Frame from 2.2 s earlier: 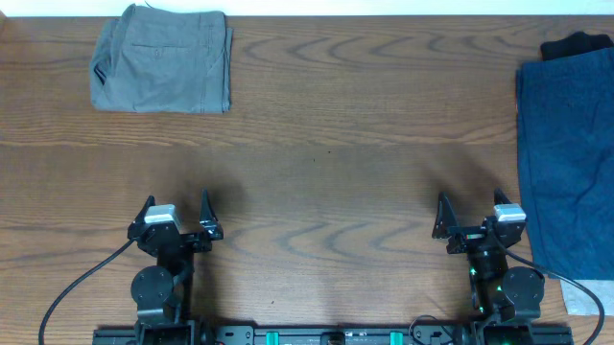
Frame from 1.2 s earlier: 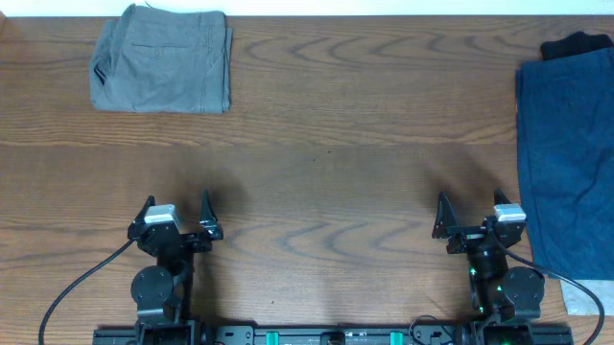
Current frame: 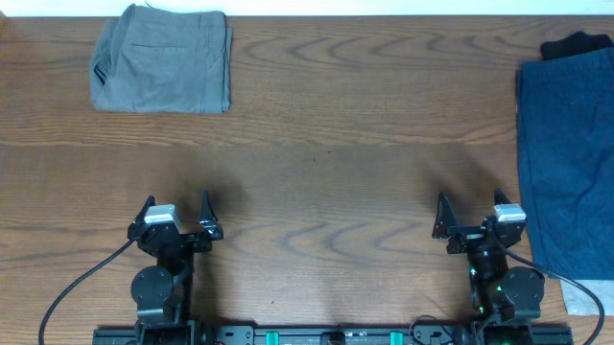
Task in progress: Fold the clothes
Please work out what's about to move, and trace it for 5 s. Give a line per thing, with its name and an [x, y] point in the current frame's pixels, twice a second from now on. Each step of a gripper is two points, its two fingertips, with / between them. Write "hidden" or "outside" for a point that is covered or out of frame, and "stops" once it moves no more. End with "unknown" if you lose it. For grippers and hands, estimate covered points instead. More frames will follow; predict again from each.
robot's right gripper: [442, 193]/[493, 189] [442, 193]/[492, 189] [418, 205]/[448, 195] [430, 201]/[460, 182] [448, 129]/[496, 120] [465, 53]/[521, 58] [513, 56]/[566, 56] [509, 69]/[556, 62] [510, 87]/[552, 76] [516, 96]/[557, 87] [515, 96]/[555, 88]

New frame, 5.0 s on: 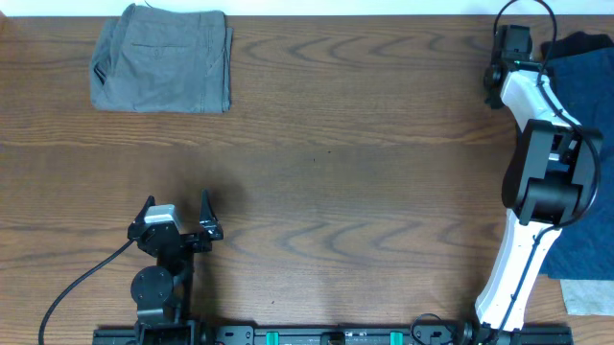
navy blue shorts: [573, 163] [573, 163] [573, 163] [573, 163] [573, 163] [573, 163] [574, 163] [577, 159] [579, 149] [574, 145] [508, 137]
robot's right gripper: [515, 96]/[555, 88] [513, 98]/[554, 92] [525, 100]/[552, 96] [525, 101]/[555, 100] [529, 102]/[544, 103] [529, 101]/[541, 102] [536, 100]/[537, 100] [552, 89]/[552, 89] [581, 76]/[581, 76] [598, 65]/[598, 65] [471, 43]/[471, 43]

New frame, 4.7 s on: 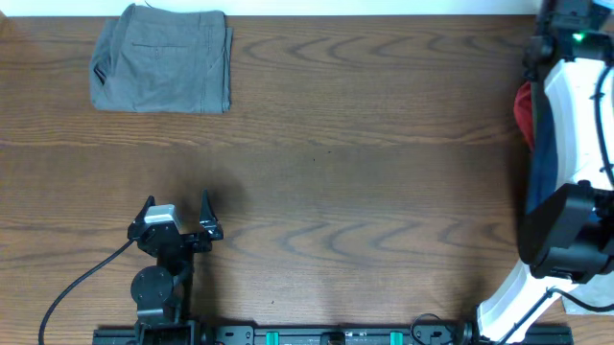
navy blue shorts: [571, 144] [466, 132] [398, 149] [354, 164] [346, 177] [338, 190] [338, 190] [338, 190] [344, 185] [352, 180] [357, 178]
robot's right gripper: [565, 59]/[565, 59] [403, 49]/[403, 49] [285, 125]/[285, 125] [254, 174]/[254, 174] [260, 188]/[301, 173] [369, 149]/[419, 142] [429, 159]/[477, 163] [425, 175]/[457, 175] [438, 166]/[439, 166] [445, 153]/[455, 153] [465, 137]/[471, 137]

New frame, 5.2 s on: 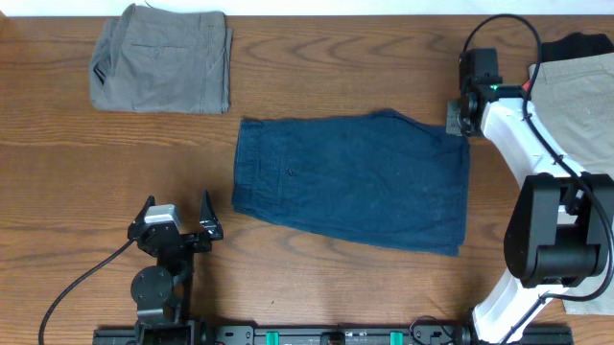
navy blue shorts: [358, 178] [358, 178] [358, 178] [358, 178] [363, 178] [370, 177] stops
robot's left gripper: [152, 194]/[204, 190] [152, 194]/[204, 190] [152, 194]/[204, 190] [152, 194]/[204, 190] [152, 194]/[204, 190] [152, 194]/[204, 190] [152, 194]/[204, 190] [152, 194]/[204, 190] [154, 194]/[206, 190] [207, 190]/[250, 204] [214, 178]/[255, 192]
robot's right gripper: [469, 123]/[476, 123] [427, 147]/[449, 149] [407, 185]/[415, 186] [421, 203]/[422, 204] [432, 200]/[433, 200] [440, 198]/[443, 199] [442, 167]/[478, 177] [495, 117]/[541, 138] [520, 121]/[566, 146] stops

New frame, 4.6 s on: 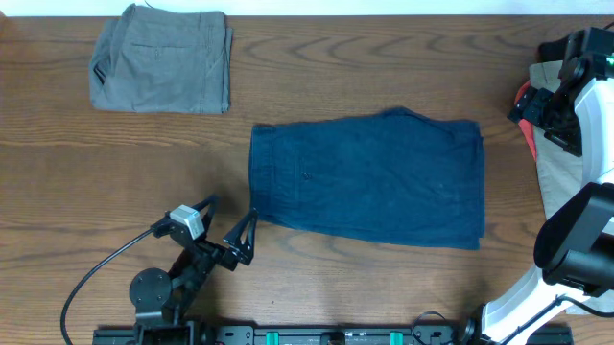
navy blue shorts: [373, 177] [373, 177] [373, 177] [373, 177] [373, 177] [375, 177] [367, 178] [345, 181] [323, 184] [330, 186] [307, 183]
robot's left gripper: [214, 191]/[256, 209] [212, 187]/[253, 191] [207, 178]/[246, 174] [230, 175]/[263, 173] [248, 178]/[274, 175] [269, 181]/[276, 180] [257, 193]/[257, 193] [213, 163]/[215, 163] [238, 160]/[239, 160] [280, 161]/[281, 161] [222, 145]/[223, 145]

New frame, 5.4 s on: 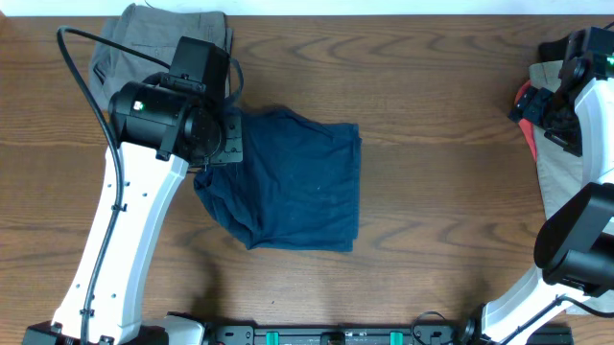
navy blue shorts: [283, 179] [296, 183] [299, 185] [302, 187] [303, 188] [305, 187] stops
robot's left gripper: [221, 142]/[222, 142] [255, 147]/[256, 147] [290, 151]/[292, 152] [315, 159]/[316, 159] [323, 172]/[324, 172] [333, 168]/[337, 169] [330, 167]/[342, 171] [333, 181]/[334, 182] [336, 210]/[337, 210] [340, 219]/[341, 220] [347, 210]/[348, 210]

